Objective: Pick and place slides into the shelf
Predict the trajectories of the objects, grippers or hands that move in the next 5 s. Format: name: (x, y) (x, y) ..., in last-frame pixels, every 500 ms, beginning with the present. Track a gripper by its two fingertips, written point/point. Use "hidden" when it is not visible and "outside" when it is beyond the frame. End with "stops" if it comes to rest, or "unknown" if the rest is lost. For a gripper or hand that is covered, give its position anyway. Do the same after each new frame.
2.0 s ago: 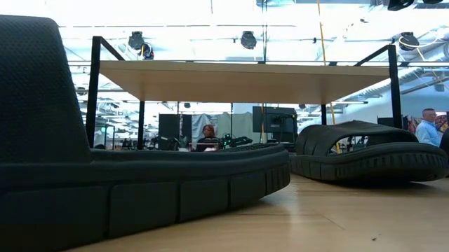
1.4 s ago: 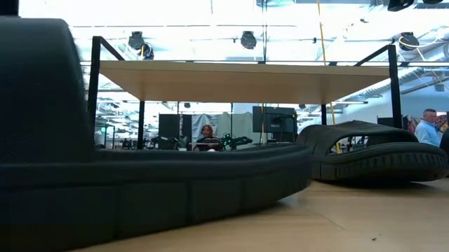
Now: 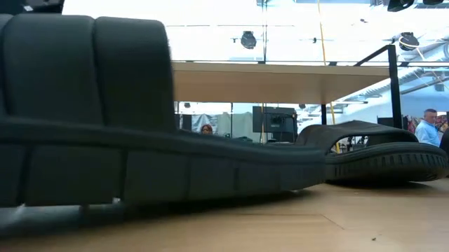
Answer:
black slide sandal: (130, 130) (133, 42) (152, 67) (170, 92) (187, 114) (198, 131) (209, 147) (216, 155) stops
robot's left gripper: (78, 96)/(77, 96) outside (166, 51)/(166, 51) (172, 99)/(172, 100) (183, 109)/(183, 109) (197, 139)/(198, 140) (206, 140)/(210, 144) (204, 137)/(216, 152) (202, 99)/(208, 99) (204, 85)/(204, 84) (207, 132)/(207, 132)

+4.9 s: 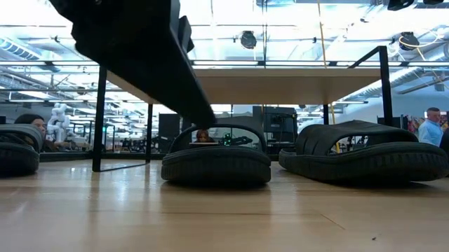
wooden shelf with black metal legs: (243, 94) (243, 94) (243, 94) (243, 94) (243, 94) (243, 94) (243, 94) (245, 94) (253, 94) (253, 90) (249, 88)
robot's left gripper: (208, 122)/(208, 122) (202, 174)/(202, 174) (162, 25)/(162, 25) outside (103, 55)/(103, 55) (91, 75)/(91, 75) (108, 78)/(108, 78) (122, 81)/(122, 81) (129, 81)/(129, 81) (122, 79)/(122, 79) (114, 83)/(114, 83)
robot's right gripper: outside outside outside outside (378, 21)/(378, 21) (391, 55)/(391, 55) (397, 68)/(397, 68) (387, 67)/(387, 67) (376, 73)/(376, 73) (383, 71)/(383, 71) (378, 70)/(378, 70)

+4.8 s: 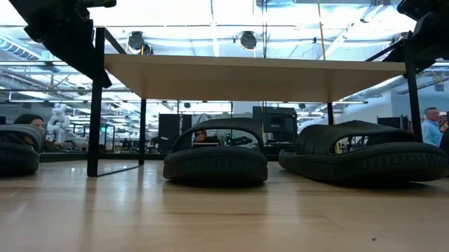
wooden shelf with black metal legs: (250, 88) (246, 88) (243, 87) (243, 89) (243, 90) stops
robot's left gripper: (116, 83)/(116, 83) (110, 86)/(110, 86) (106, 83)/(106, 83) (109, 80)/(109, 80) (104, 80)/(104, 80) (104, 79)/(104, 79) (107, 78)/(107, 78) (92, 83)/(92, 83) (86, 55)/(86, 55) (93, 45)/(93, 45) (93, 45)/(93, 45)
robot's right gripper: (379, 72)/(379, 72) (374, 73)/(374, 73) (374, 71)/(374, 71) (371, 72)/(371, 72) (368, 72)/(368, 72) (360, 78)/(360, 78) (363, 76)/(363, 76) (363, 71)/(363, 71) (364, 17)/(364, 17) (399, 36)/(399, 36) (443, 56)/(425, 61)

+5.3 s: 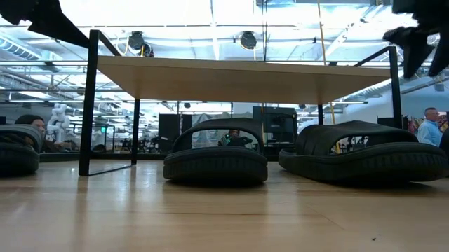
wooden shelf with black metal legs: (239, 90) (239, 90) (229, 90) (224, 90) (224, 90) (224, 90) (224, 90) (229, 90) (240, 92) stops
robot's left gripper: (93, 45)/(93, 45) (91, 49)/(91, 49) (90, 51)/(90, 51) (90, 52)/(90, 53) (90, 53)/(90, 53) (90, 53)/(90, 53) (90, 53)/(90, 53) (104, 71)/(105, 71) (119, 83)/(120, 83) (88, 74)/(88, 75) (77, 66)/(77, 67)
robot's right gripper: (437, 84)/(414, 86) outside/(429, 105) outside/(434, 128) outside/(435, 130) outside/(425, 128) outside/(430, 126) outside/(427, 114) (438, 72)/(421, 84) outside/(432, 91) outside (447, 37)/(430, 48)

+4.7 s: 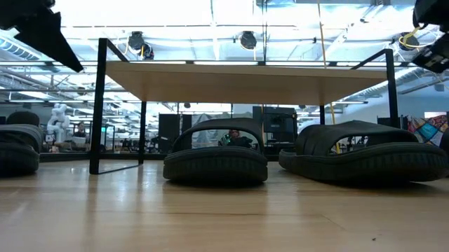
robot's left gripper: (83, 69)/(83, 70) (76, 66)/(76, 66) (81, 63)/(80, 63) (86, 58)/(86, 58) (85, 58)/(85, 59) (87, 57)/(87, 57) (96, 48)/(95, 49) (100, 43)/(99, 44) (97, 46)/(96, 47) (95, 48)/(95, 49) (91, 53)/(91, 53)
robot's right gripper: outside (437, 28)/(420, 39) outside outside outside outside outside outside outside outside outside

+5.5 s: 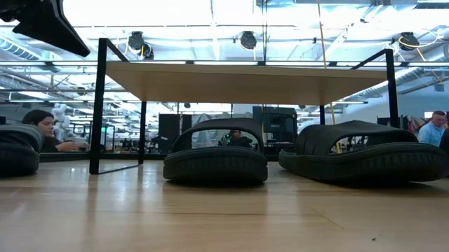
black slide sandal: (215, 155) (215, 155) (215, 155) (215, 155) (215, 155) (215, 155) (215, 155) (199, 153) (189, 152) stops
black slide sandal: (363, 153) (363, 153) (363, 153) (363, 153) (363, 153) (363, 153) (362, 153) (312, 155) (282, 156) stops
wooden shelf with black metal legs: (242, 92) (242, 92) (242, 92) (242, 92) (242, 92) (242, 92) (239, 91) (228, 86) (221, 83) stops
dark slide sandal: (446, 150) (444, 149) (437, 149) (432, 147) (430, 137) (429, 132) (429, 137) (428, 140) (417, 76) hidden hidden
robot's left gripper: (91, 53)/(90, 54) (89, 55)/(89, 55) (89, 55)/(89, 55) (89, 55)/(89, 55) (84, 52)/(83, 52) (78, 49)/(77, 49) (79, 47)/(78, 48) (77, 50)/(76, 50) (76, 50)/(76, 50) (78, 42)/(77, 43) outside

